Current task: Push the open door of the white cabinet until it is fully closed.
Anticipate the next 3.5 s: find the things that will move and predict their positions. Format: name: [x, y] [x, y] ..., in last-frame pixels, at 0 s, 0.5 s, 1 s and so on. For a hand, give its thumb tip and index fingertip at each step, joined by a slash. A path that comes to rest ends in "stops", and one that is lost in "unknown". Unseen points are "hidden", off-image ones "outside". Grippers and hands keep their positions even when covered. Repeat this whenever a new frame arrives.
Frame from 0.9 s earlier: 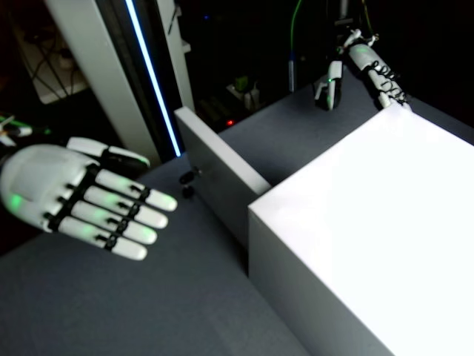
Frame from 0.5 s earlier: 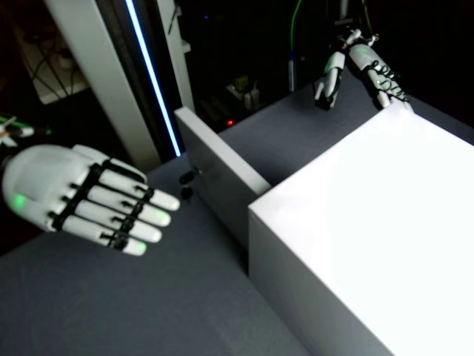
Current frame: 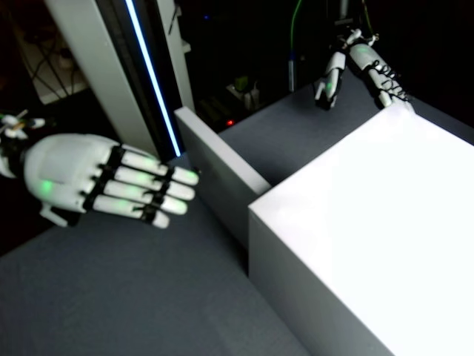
white cabinet door: [220, 175] [232, 166] [265, 153] [285, 151] hidden hidden hidden hidden
left robot hand: [157, 175]/[198, 179] [179, 167]/[219, 166] [213, 156]/[247, 151] [238, 148]/[270, 138] [263, 148]/[292, 136] [281, 149]/[309, 137] [275, 145]/[305, 134] [270, 142]/[301, 131]
right robot hand: [329, 107]/[390, 108] [331, 105]/[394, 104] [333, 103]/[400, 97] [334, 102]/[402, 93] [334, 101]/[403, 91] stops

